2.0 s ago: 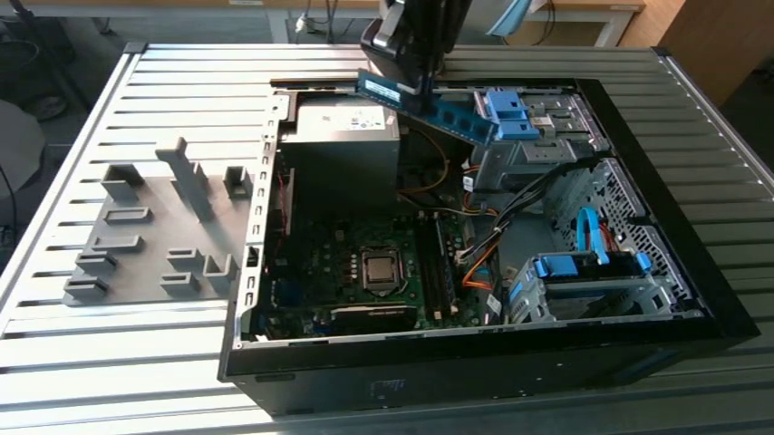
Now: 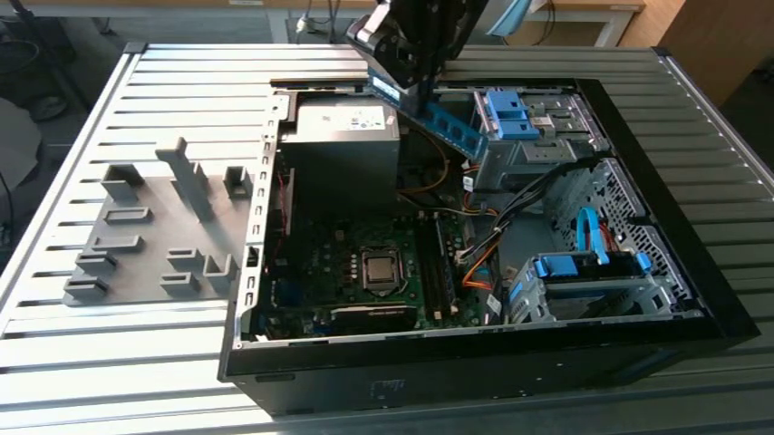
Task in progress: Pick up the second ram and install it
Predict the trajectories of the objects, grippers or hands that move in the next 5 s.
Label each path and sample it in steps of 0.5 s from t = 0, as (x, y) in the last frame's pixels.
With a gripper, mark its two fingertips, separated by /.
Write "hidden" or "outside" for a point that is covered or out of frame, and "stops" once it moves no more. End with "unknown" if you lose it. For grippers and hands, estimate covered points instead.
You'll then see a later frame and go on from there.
blue RAM stick: (424, 112) (424, 114) (423, 115) (423, 117) (423, 119) (422, 121) (422, 123) (422, 125) (422, 126) (422, 129) (426, 133)
gripper: (415, 114)/(412, 116) (415, 115)/(412, 117) (415, 116)/(412, 118) (415, 117)/(412, 119) (415, 118)/(411, 119) (416, 118)/(412, 119) (417, 120)/(413, 121) (418, 123)/(413, 123) (418, 125)/(413, 125) (418, 127)/(413, 128) (422, 131)/(418, 131)

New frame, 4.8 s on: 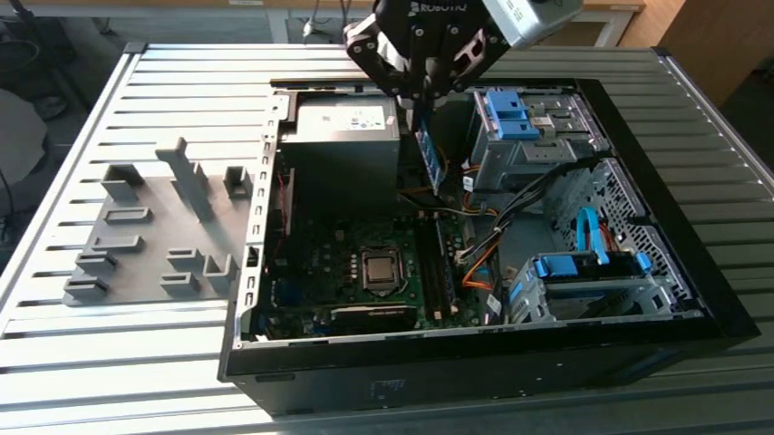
blue RAM stick: (423, 130) (430, 136) (435, 141) (438, 146) (440, 151) (442, 155) (444, 159) (444, 161) (444, 164) stops
gripper: (419, 129)/(415, 130) (427, 134)/(423, 134) (433, 138)/(429, 138) (438, 145)/(434, 145) (440, 151)/(436, 151) (441, 156)/(437, 156) (441, 157)/(437, 157) (441, 159)/(437, 160) (441, 163)/(437, 163) stops

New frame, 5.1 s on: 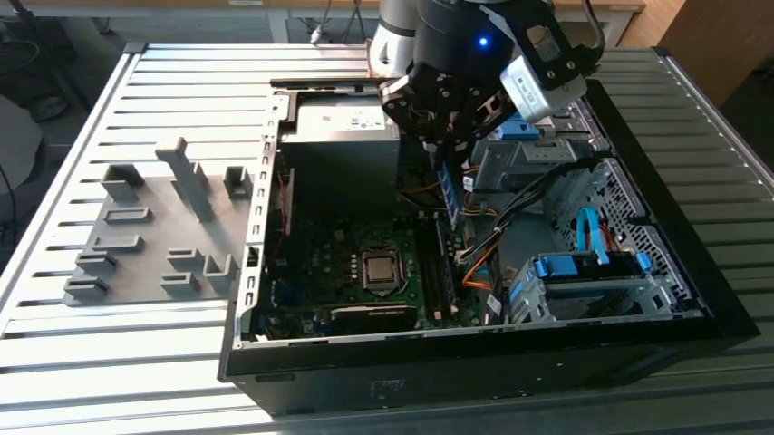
blue RAM stick: (444, 169) (444, 171) (444, 173) (445, 175) (445, 177) (446, 178) (446, 180) (445, 183) (444, 187) (443, 190) (442, 193)
gripper: (441, 168)/(437, 168) (441, 170)/(437, 170) (441, 171)/(437, 171) (441, 173)/(437, 173) (442, 175)/(438, 175) (442, 176)/(439, 176) (443, 177)/(439, 177) (443, 179)/(439, 179) (443, 182)/(439, 182) stops

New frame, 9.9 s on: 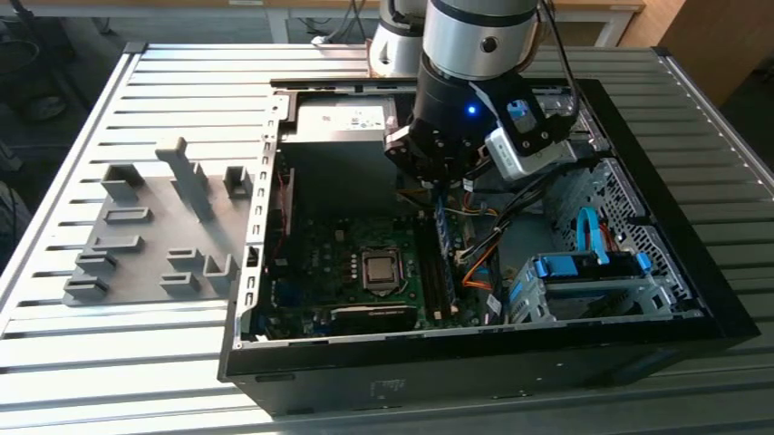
blue RAM stick: (438, 208) (439, 209) (440, 210) (439, 214) (438, 218) (438, 221) (438, 224) (438, 228) (438, 231) stops
gripper: (437, 200)/(434, 200) (438, 201)/(434, 201) (439, 202)/(435, 202) (438, 206)/(434, 206) (436, 210)/(433, 210) (435, 213)/(432, 213) (435, 216)/(432, 216) (435, 221)/(432, 221) (435, 223)/(432, 223) (435, 227)/(432, 227) (435, 231)/(431, 231)

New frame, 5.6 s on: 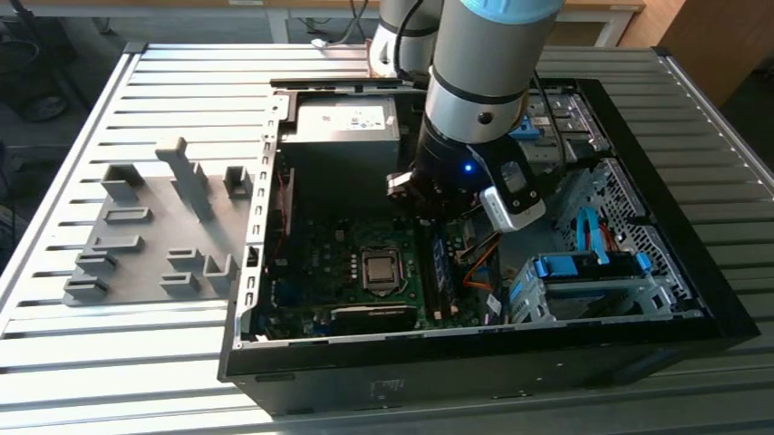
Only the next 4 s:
blue RAM stick: (437, 240) (437, 243) (436, 246) (435, 248) (435, 249) (435, 251) stops
gripper: (434, 234)/(431, 234) (434, 237)/(430, 237) (433, 240)/(430, 240) (433, 242)/(430, 242) (433, 243)/(430, 243) (433, 243)/(430, 243) (433, 245)/(430, 245) (433, 251)/(430, 251) (433, 251)/(430, 251)

